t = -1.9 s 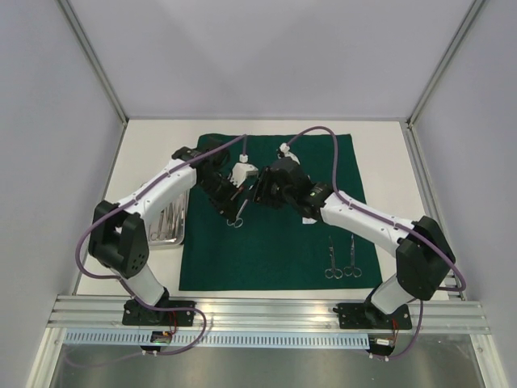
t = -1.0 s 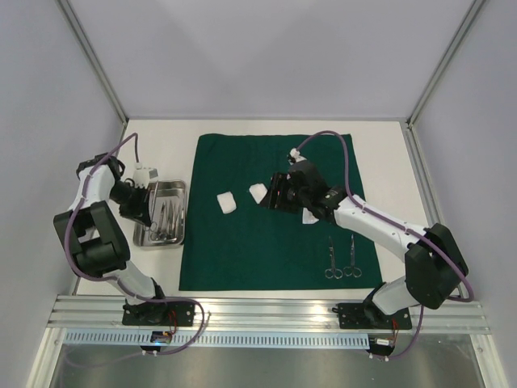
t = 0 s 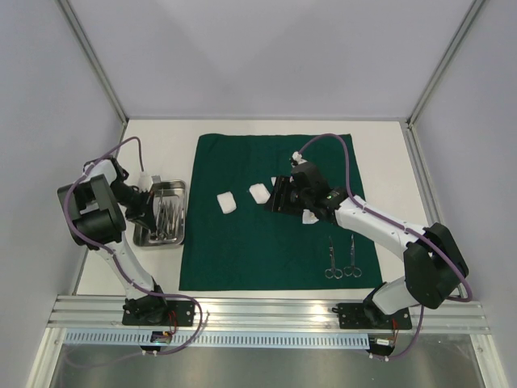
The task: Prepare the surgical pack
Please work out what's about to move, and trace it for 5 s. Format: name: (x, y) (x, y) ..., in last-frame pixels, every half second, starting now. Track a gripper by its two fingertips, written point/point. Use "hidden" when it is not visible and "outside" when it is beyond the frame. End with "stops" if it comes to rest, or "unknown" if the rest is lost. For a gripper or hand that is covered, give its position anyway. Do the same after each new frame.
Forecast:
steel surgical scissors: (332, 261) (332, 261) (332, 261) (332, 261) (332, 261) (332, 260) (333, 260) (333, 260) (333, 260) (333, 258) (328, 250)
robot's left gripper: (156, 230)/(156, 230) (155, 229)/(156, 229) (150, 228)/(158, 228) (144, 216)/(153, 216) (150, 216)/(159, 218) (153, 217)/(162, 218) stops
robot's right gripper: (265, 207)/(278, 210) (266, 208)/(279, 211) (282, 205)/(296, 207) (317, 244)/(330, 246) (325, 256)/(336, 258) (329, 257)/(332, 257) (327, 256)/(333, 258) (327, 254)/(333, 255) (331, 257)/(334, 257) (332, 256)/(333, 256) (331, 250)/(332, 251)

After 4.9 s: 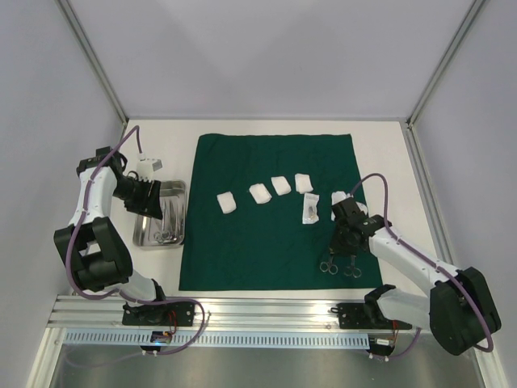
steel surgical scissors: (333, 255) (315, 238) (301, 225) (298, 222) (296, 220) (294, 218) (230, 197) (173, 198) (153, 220) (154, 226) (154, 226)
robot's left gripper: (153, 216)/(163, 217) (191, 206)/(199, 212) (268, 224)/(274, 232) (285, 223)/(291, 230) (286, 226)/(290, 230) (285, 230)/(285, 230) (249, 212)/(249, 212) (154, 216)/(154, 216) (153, 229)/(153, 229) (155, 235)/(155, 235) (147, 232)/(156, 232)
robot's right gripper: (332, 252)/(333, 252) (316, 231)/(317, 232) (302, 219)/(303, 220) (299, 217)/(300, 218) (296, 214)/(297, 215) (296, 214)/(297, 215) (293, 213)/(311, 220) (288, 218)/(307, 223) (289, 216)/(307, 221) (292, 217)/(310, 221) (306, 220)/(325, 225)

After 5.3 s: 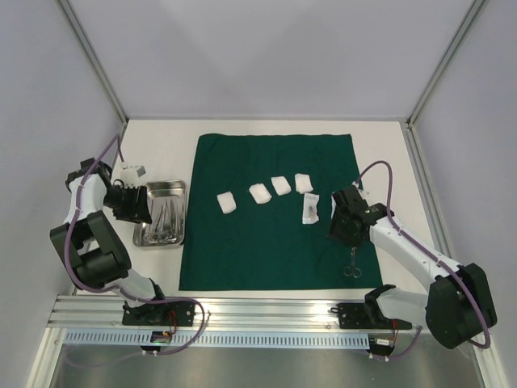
pointed steel surgical scissors: (352, 259) (353, 259) (352, 258) (348, 255) (341, 249) (324, 238) (299, 222) (296, 221) (294, 220) (292, 222) (283, 221)
robot's left gripper: (141, 222)/(151, 222) (149, 217)/(159, 218) (154, 216)/(164, 217) (156, 216)/(166, 217) (160, 215)/(169, 217) (201, 207)/(209, 214) (268, 218)/(275, 226) (283, 225)/(290, 231) (284, 227)/(288, 231) (283, 231)/(283, 231) (278, 230)/(278, 230)
robot's right gripper: (331, 238)/(345, 243) (349, 257)/(358, 261) (349, 257)/(351, 258) (346, 255)/(346, 255) (344, 252)/(344, 252) (322, 235)/(322, 236) (298, 220)/(298, 220) (295, 219)/(295, 219) stops

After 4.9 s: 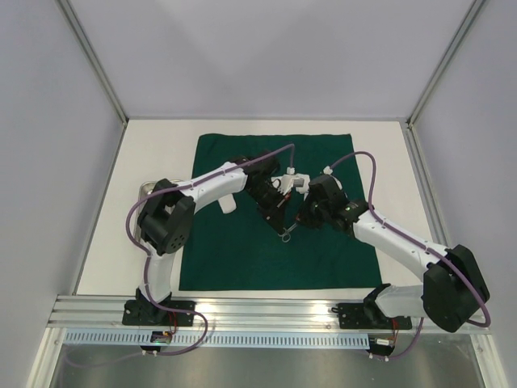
pointed steel surgical scissors: (294, 226) (246, 206) (167, 203) (154, 223) (153, 226) stops
white gauze pad: (303, 183) (303, 183) (303, 183) (303, 183) (303, 183) (303, 183) (303, 183) (303, 183) (301, 183) (299, 183) (294, 176)
robot's left gripper: (282, 232)/(282, 232) (241, 217)/(241, 217) (157, 214)/(157, 214) (151, 231)/(151, 231) (148, 234)/(153, 233) (140, 226)/(149, 223) (181, 195)/(191, 199) (198, 206)/(207, 211) stops
robot's right gripper: (292, 219)/(293, 219) (294, 207)/(298, 208) (293, 212)/(297, 213) (293, 213)/(297, 214) (293, 213)/(300, 215) (310, 210)/(320, 213) (310, 184)/(320, 187) (305, 184)/(314, 187) (303, 181)/(306, 183) (303, 183)/(303, 183) (301, 174)/(301, 174)

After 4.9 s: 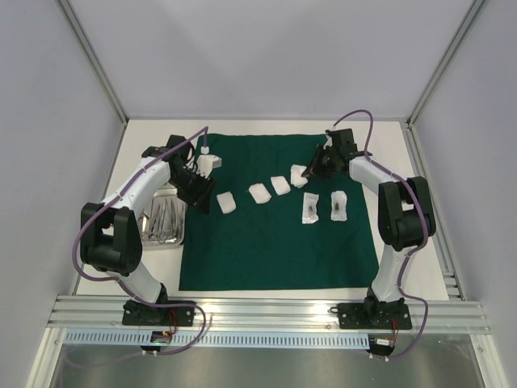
white gauze pad: (299, 175) (279, 178) (280, 186) (280, 186) (279, 185) (256, 186) (258, 194) (258, 195) (256, 194) (254, 194) (224, 196)
white gauze pad: (280, 185) (280, 185) (280, 185) (280, 185) (279, 184) (257, 185) (258, 193) (258, 194) (256, 193) (254, 193) (224, 196)
white gauze pad: (259, 193) (259, 193) (259, 193) (259, 193) (259, 193) (259, 193) (259, 193) (258, 193) (257, 193) (254, 193) (224, 196)
robot's right gripper: (303, 175)/(303, 175) (284, 178)/(284, 178) (286, 184)/(291, 186) (284, 182)/(292, 184) (284, 184)/(284, 184) (261, 180)/(261, 180) (262, 193)/(266, 193) (262, 186)/(273, 187) (260, 191)/(267, 191) (259, 187)/(260, 188) (230, 192)/(230, 192)

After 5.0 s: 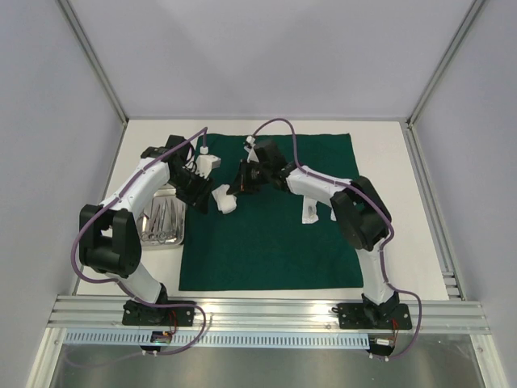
white gauze pad: (223, 196) (226, 204) (227, 205) (228, 205) (232, 200) (233, 197) (234, 193) stops
white gauze pad: (223, 196) (226, 204) (227, 205) (228, 205) (232, 200) (233, 197) (234, 193) stops
white gauze pad: (223, 196) (226, 204) (227, 205) (228, 205) (232, 200) (233, 197) (234, 193) stops
white gauze pad: (226, 202) (226, 202) (226, 202) (228, 204) (232, 199) (233, 196) (234, 192) stops
robot's left gripper: (198, 207)/(207, 213) (198, 207)/(207, 213) (200, 200)/(214, 206) (212, 208)/(225, 209) (220, 202)/(230, 202) (219, 197)/(230, 198) (222, 193)/(231, 194) (222, 190)/(232, 191) (224, 185)/(235, 186) (232, 187)/(235, 187) (232, 186)/(234, 187)
robot's right gripper: (230, 192)/(230, 192) (229, 199)/(234, 201) (228, 191)/(240, 192) (244, 194)/(255, 195) (250, 202)/(262, 203) (251, 200)/(262, 201) (252, 201)/(263, 202) stops

